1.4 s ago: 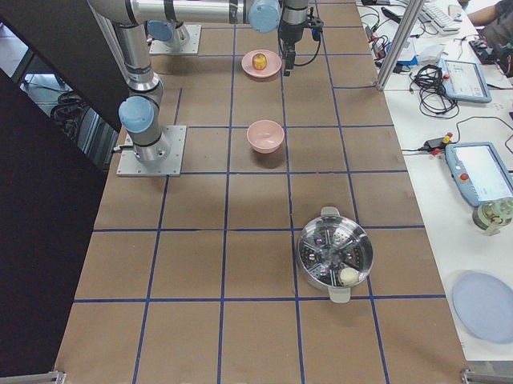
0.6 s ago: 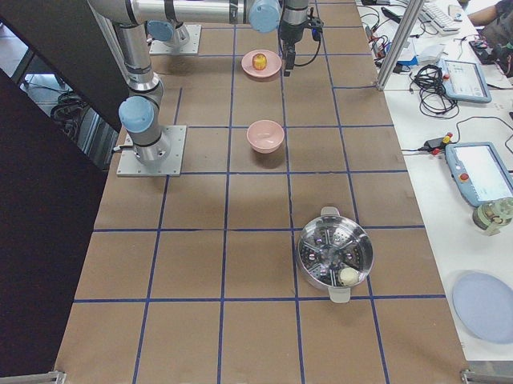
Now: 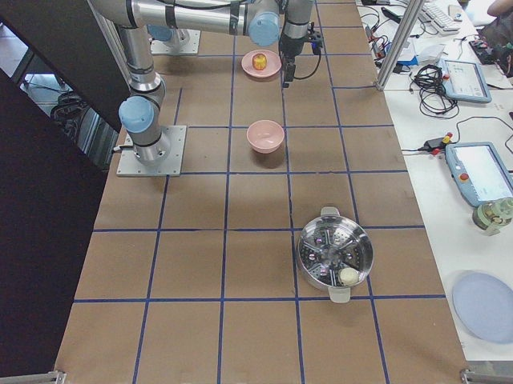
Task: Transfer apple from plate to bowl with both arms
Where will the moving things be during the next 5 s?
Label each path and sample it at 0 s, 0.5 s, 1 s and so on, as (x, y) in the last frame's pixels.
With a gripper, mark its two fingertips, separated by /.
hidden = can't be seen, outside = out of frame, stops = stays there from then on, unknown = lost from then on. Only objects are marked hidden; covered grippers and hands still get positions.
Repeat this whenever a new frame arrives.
pink bowl: (265, 136) (265, 136) (265, 136) (265, 136) (265, 136) (267, 117) (270, 93) (267, 88) (265, 96) stops
left gripper: outside outside outside outside outside outside outside outside outside (267, 44)/(267, 37) (261, 58)/(261, 49)
right gripper: (285, 87)/(285, 82) (284, 108)/(283, 102) (282, 128)/(281, 122) (280, 149)/(278, 143) (272, 154)/(271, 149) (272, 135)/(271, 131) (274, 111)/(273, 108) (271, 106)/(270, 103) (271, 112)/(270, 109) (276, 113)/(275, 107) (288, 94)/(288, 88)

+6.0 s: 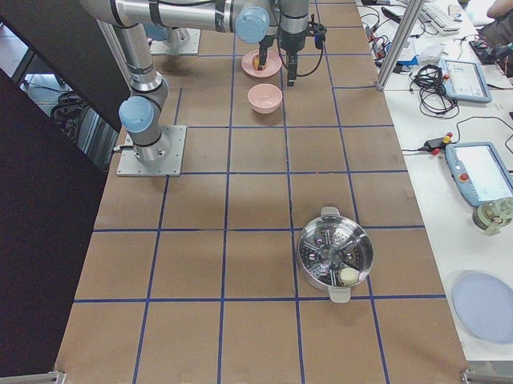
yellow-red apple: (259, 62) (263, 60) (267, 59) (266, 72) (265, 86) (265, 95) (265, 99) stops
left gripper: (261, 67)/(261, 59) (266, 66)/(265, 58) (271, 65)/(269, 57) (270, 78)/(267, 70) (269, 91)/(265, 84) (271, 88)/(266, 81) (274, 71)/(271, 63) outside outside outside outside
right gripper: (290, 86)/(290, 81) (289, 89)/(289, 84) (289, 92)/(289, 86) (288, 94)/(288, 88) (288, 95)/(288, 89) (288, 95)/(288, 89) (288, 95)/(288, 88) (287, 88)/(287, 81) (286, 80)/(285, 74) (285, 75)/(284, 69) (284, 75)/(283, 69)

